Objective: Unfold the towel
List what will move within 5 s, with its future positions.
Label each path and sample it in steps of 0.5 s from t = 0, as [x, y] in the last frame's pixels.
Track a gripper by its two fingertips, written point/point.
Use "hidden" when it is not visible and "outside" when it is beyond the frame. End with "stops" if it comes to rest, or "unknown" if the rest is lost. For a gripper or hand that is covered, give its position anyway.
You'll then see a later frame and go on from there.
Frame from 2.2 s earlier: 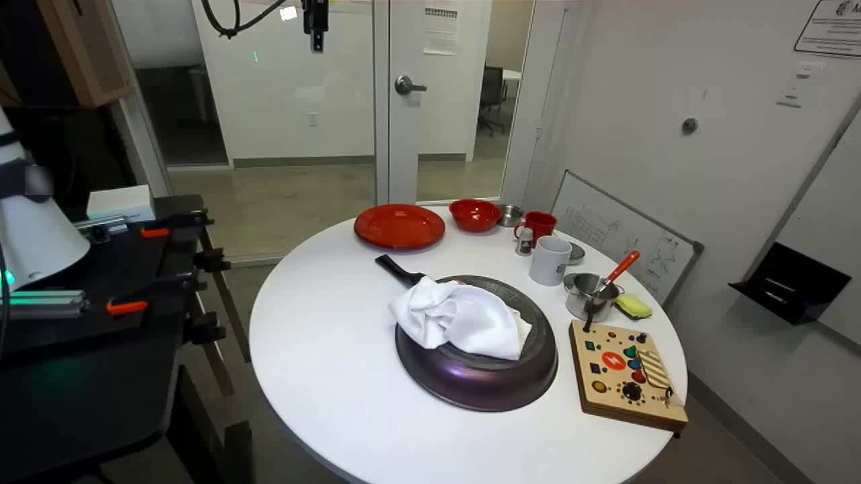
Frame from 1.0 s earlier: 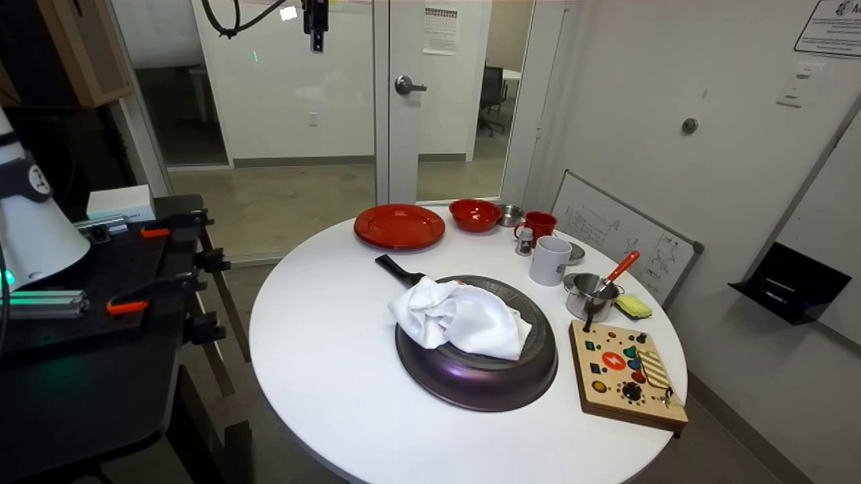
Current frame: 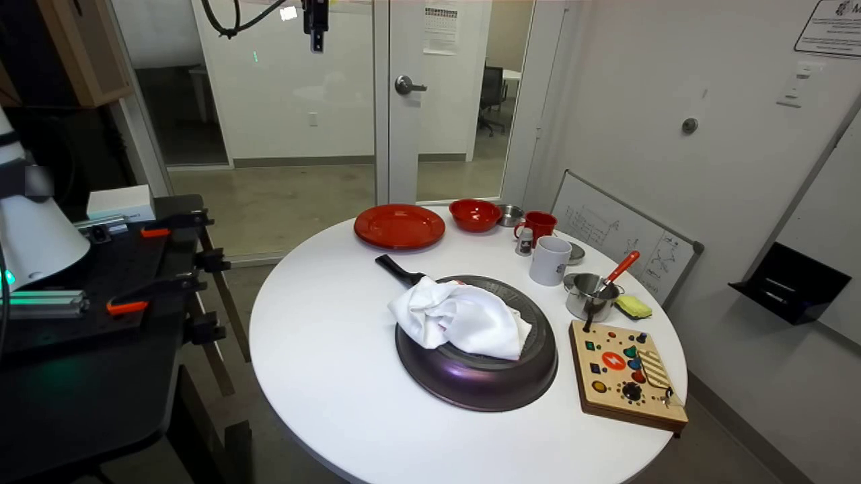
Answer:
gripper: [319, 54]/[312, 37] [319, 54]/[312, 37] [331, 54]/[321, 41] [413, 79]/[399, 76] [451, 165]/[452, 150] [424, 226]/[449, 199] [405, 218]/[426, 185] [391, 229]/[398, 201] [413, 234]/[415, 212] [456, 235]/[457, 212] [467, 255]/[466, 232]

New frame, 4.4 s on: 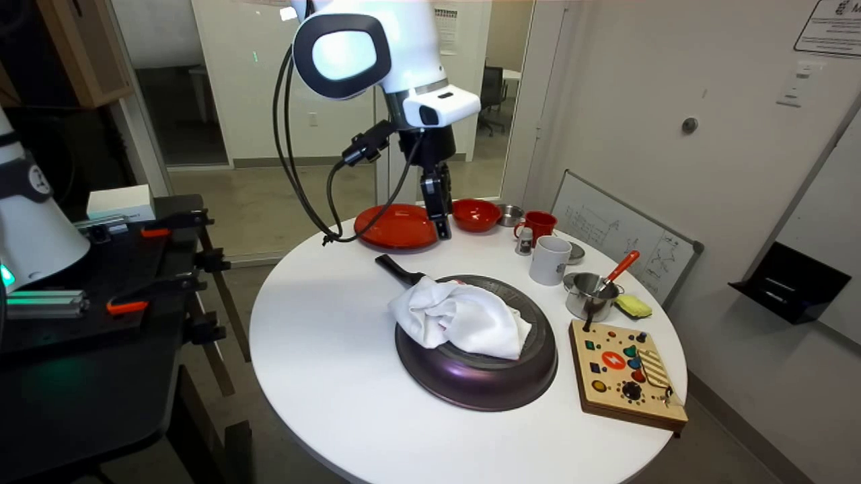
gripper: [446, 239]/[448, 215] [467, 247]/[466, 225] [460, 277]/[462, 252] [438, 284]/[448, 259] [426, 283]/[435, 258] [426, 283]/[435, 259] [425, 281]/[434, 257] [424, 281]/[433, 256] [423, 291]/[432, 266] [440, 310]/[449, 287] [455, 316]/[458, 307]

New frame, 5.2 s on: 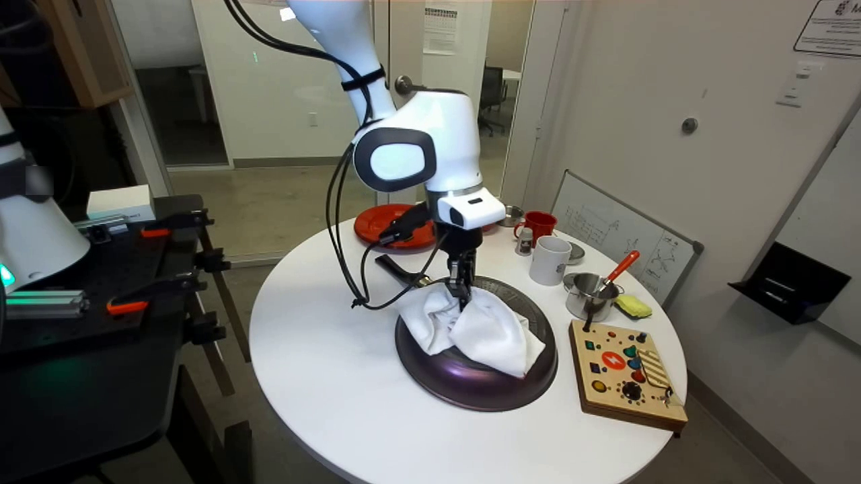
white towel with red stripes: [472, 328] [489, 314] [494, 301] [471, 299] [449, 297] [418, 319] [391, 349] stops
gripper: [466, 312]/[467, 309] [498, 292]/[498, 291] [503, 278]/[503, 276] [479, 268]/[479, 267] [438, 268]/[439, 267] [395, 268]/[396, 266] [335, 265]/[338, 247] [336, 268]/[337, 235] [369, 313]/[381, 275] [387, 339]/[400, 302] [384, 345]/[404, 316]

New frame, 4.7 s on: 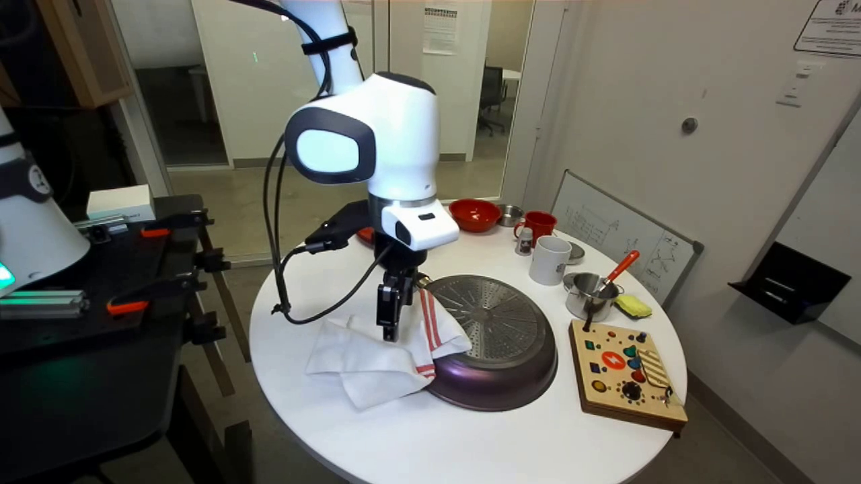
gripper: [392, 339]/[406, 305] [367, 351]/[395, 326] [333, 361]/[375, 341] [329, 383]/[375, 361] [351, 379]/[395, 354] [358, 368]/[400, 342] [348, 369]/[388, 343] [355, 361]/[371, 349] [358, 356]/[359, 355] [364, 341]/[365, 340] [344, 332]/[345, 331]

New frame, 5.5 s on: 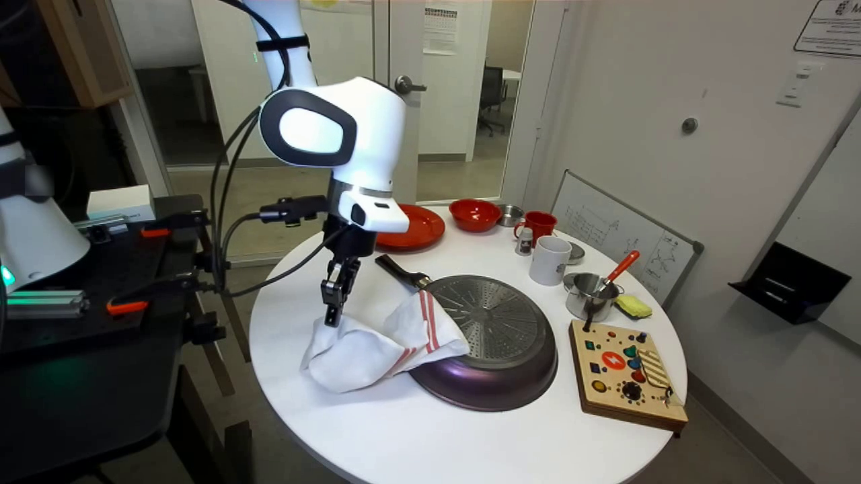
white towel with red stripes: [382, 344] [370, 344] [358, 343] [357, 346] [357, 349] stops
gripper: [333, 325]/[334, 324] [315, 315]/[315, 314] [289, 311]/[289, 310] [286, 308]/[284, 302] [296, 314]/[288, 291] [331, 318]/[324, 290] [345, 328]/[350, 299] [358, 336]/[374, 304] [373, 344]/[394, 312] [388, 353]/[411, 320] [393, 356]/[417, 322]

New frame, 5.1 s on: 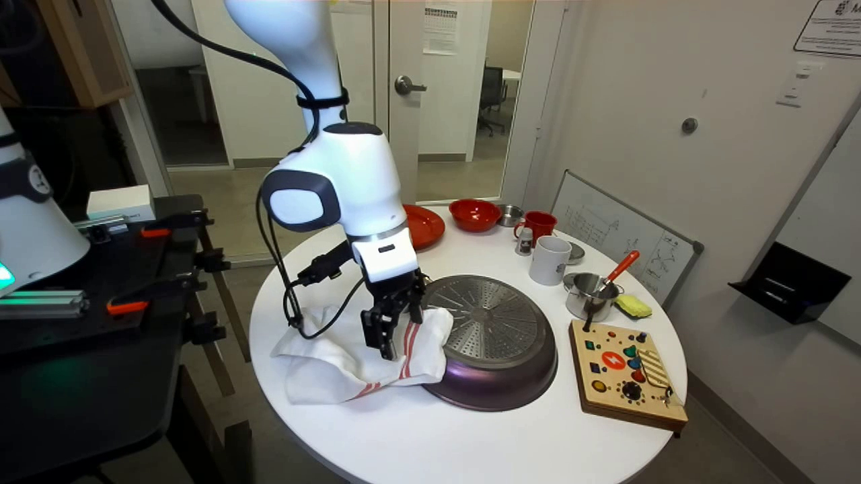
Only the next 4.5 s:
white towel with red stripes: [361, 352] [361, 352] [361, 352] [363, 352] [366, 351] [369, 351] [400, 346] [427, 328] [453, 312] [464, 308]
gripper: [393, 356]/[417, 322] [396, 354]/[420, 320] [401, 354]/[425, 319] [414, 348]/[426, 330] [419, 342]/[420, 340] [421, 342]/[422, 340] [446, 319]/[448, 317] [465, 285]/[466, 282] [484, 261]/[485, 259] [509, 225]/[509, 222]

